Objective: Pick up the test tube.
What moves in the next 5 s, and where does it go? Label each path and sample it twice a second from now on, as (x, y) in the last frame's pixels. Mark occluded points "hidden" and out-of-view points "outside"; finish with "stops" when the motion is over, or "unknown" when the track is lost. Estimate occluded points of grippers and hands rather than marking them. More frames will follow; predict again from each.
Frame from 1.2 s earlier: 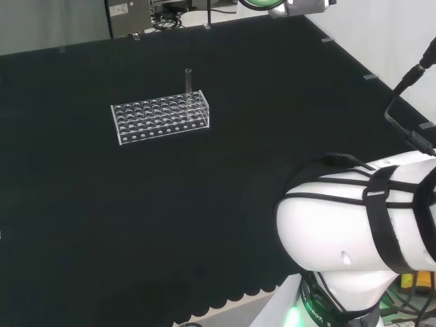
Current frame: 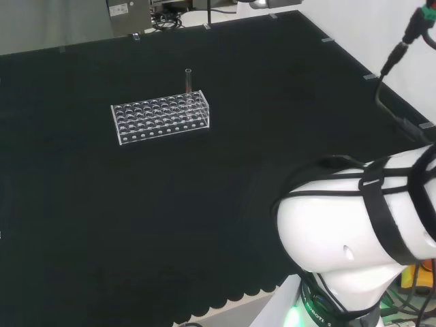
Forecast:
clear glass test tube: (189, 93) (189, 93) (189, 93) (189, 93) (189, 93) (189, 93) (189, 93) (189, 93) (188, 93) (188, 89) (188, 80)
robot's hand: outside outside outside (191, 15) (188, 47) (184, 63) (188, 78) (187, 80) (185, 81) (178, 82) (174, 83)

